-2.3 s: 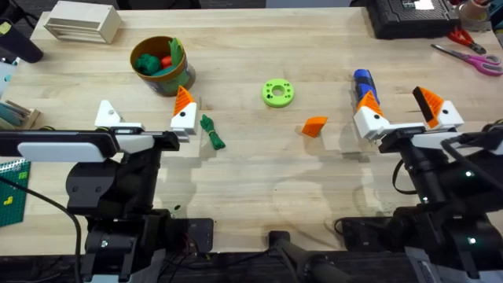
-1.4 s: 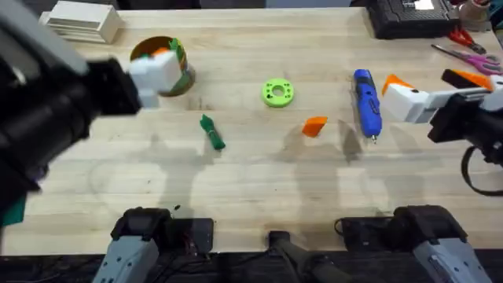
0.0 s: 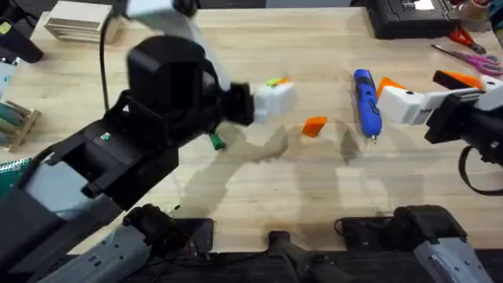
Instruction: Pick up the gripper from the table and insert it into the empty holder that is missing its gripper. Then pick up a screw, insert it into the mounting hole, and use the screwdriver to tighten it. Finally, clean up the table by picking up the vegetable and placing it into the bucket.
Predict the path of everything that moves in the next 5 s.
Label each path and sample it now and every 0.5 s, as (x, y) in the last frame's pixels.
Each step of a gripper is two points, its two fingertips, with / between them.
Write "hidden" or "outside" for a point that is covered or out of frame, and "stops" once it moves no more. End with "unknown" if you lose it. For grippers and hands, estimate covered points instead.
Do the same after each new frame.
left gripper: (211, 49)/(288, 77) (222, 46)/(298, 56) (209, 51)/(289, 78) (196, 66)/(275, 100) (192, 83)/(264, 114) (194, 100)/(258, 131) (219, 111)/(278, 156) (229, 116)/(285, 167) stops
right gripper: (384, 77)/(436, 72) (384, 77)/(436, 72) (384, 77)/(436, 72) (384, 77)/(436, 72) (384, 77)/(436, 72) (384, 77)/(436, 72) (384, 77)/(436, 72) (384, 77)/(436, 72) (380, 82)/(431, 78) (346, 115)/(382, 96) (312, 143)/(332, 111)

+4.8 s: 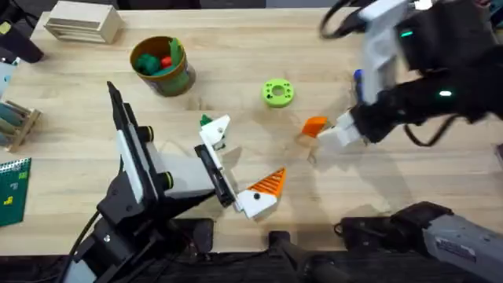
orange gripper finger: (314, 126) (314, 126) (314, 126) (314, 126) (333, 100) (307, 104) (270, 116) (238, 127) (228, 127) (234, 132) (234, 132)
left gripper: (229, 116)/(285, 167) (229, 116)/(285, 167) (229, 116)/(285, 167) (229, 116)/(285, 167) (229, 116)/(285, 167) (228, 116)/(285, 165) (228, 117)/(284, 163) (227, 117)/(283, 160) (222, 115)/(279, 151) (256, 125)/(284, 163) (256, 126)/(284, 163)
right gripper: (314, 145)/(338, 110) (307, 140)/(324, 112) (307, 139)/(321, 115) (309, 132)/(316, 120) (335, 105)/(338, 95) (314, 108)/(315, 97) (279, 120)/(278, 109) (248, 130)/(245, 118) (233, 130)/(229, 116) (245, 124)/(231, 100) (271, 76)/(265, 52)

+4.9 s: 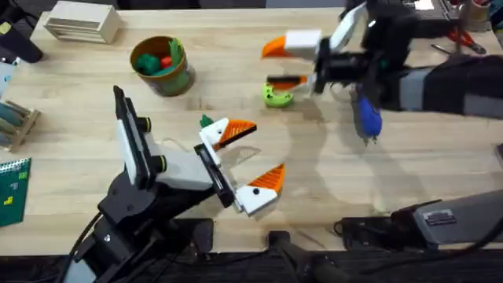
small black screw: hidden (288, 88) hidden hidden hidden hidden hidden hidden (219, 128) stops
right gripper: (267, 81)/(262, 56) (284, 55)/(279, 35) (277, 88)/(276, 63) (275, 105)/(275, 82) (280, 96)/(280, 86) (284, 92)/(285, 86) (276, 68)/(278, 64) (249, 90)/(249, 86) (218, 125)/(215, 120) (220, 128)/(218, 123) (219, 131)/(217, 127)

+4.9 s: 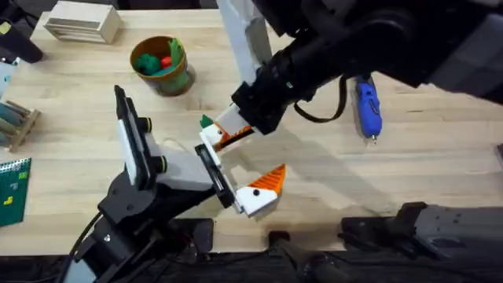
orange gripper finger: (235, 133) (235, 133) (235, 134) (236, 134) (243, 143) stops
small black screw: (219, 132) (219, 132) hidden (221, 133) (227, 144) stops
blue electric screwdriver: (368, 105) (368, 105) (368, 105) (368, 105) (368, 105) (368, 105) (368, 105) (369, 105) (361, 98) (336, 74) (310, 50)
left gripper: (257, 127)/(285, 164) (257, 127)/(285, 164) (257, 128)/(285, 164) (259, 128)/(284, 162) (265, 137)/(274, 150) (267, 140)/(269, 142) stops
right gripper: (219, 131)/(217, 127) (219, 132)/(217, 127) (220, 136)/(215, 128) (237, 129)/(232, 115) (279, 137)/(295, 116) (323, 123)/(345, 101) (348, 99)/(371, 85) (353, 92)/(376, 84) (349, 79)/(368, 75) (330, 44)/(348, 42) (312, 9)/(328, 9)

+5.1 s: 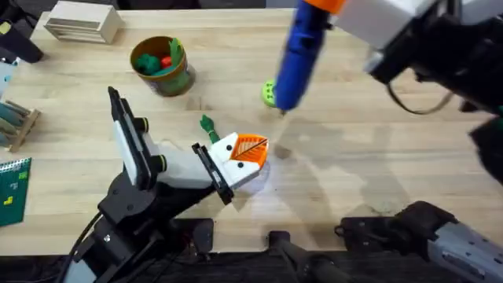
blue electric screwdriver: (303, 43) (235, 60) (220, 64) (218, 65) stops
right gripper: (307, 0)/(322, 0) (215, 28)/(232, 3) (196, 35)/(213, 6) (194, 38)/(211, 9) (192, 40)/(209, 12) (192, 41)/(209, 13) (196, 38)/(214, 9) (196, 42)/(212, 13) stops

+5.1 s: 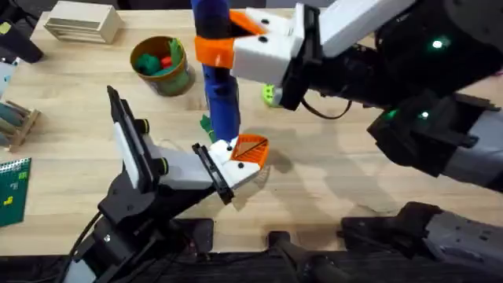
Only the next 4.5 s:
orange gripper finger: (246, 146) (246, 146) (245, 145) (245, 145) (245, 145) (235, 134) hidden hidden hidden hidden
small black screw: (229, 148) (229, 148) (229, 148) (229, 148) (229, 148) (219, 135) hidden hidden hidden hidden
blue electric screwdriver: (219, 68) (258, 51) (312, 61) hidden (341, 88) stops
left gripper: (266, 138)/(268, 141) (266, 138)/(267, 140) (266, 138)/(267, 140) (266, 138)/(267, 140) (266, 138)/(267, 140) (255, 126)/(275, 148) (232, 118)/(271, 147) (206, 118)/(256, 137) (197, 135)/(245, 129) (199, 141)/(225, 130)
right gripper: (196, 42)/(213, 16) (239, 25)/(255, 6) (293, 45)/(307, 30) (330, 90)/(339, 72) (316, 99)/(330, 65) (308, 92)/(336, 56) (303, 81)/(338, 50) (297, 78)/(335, 48) stops

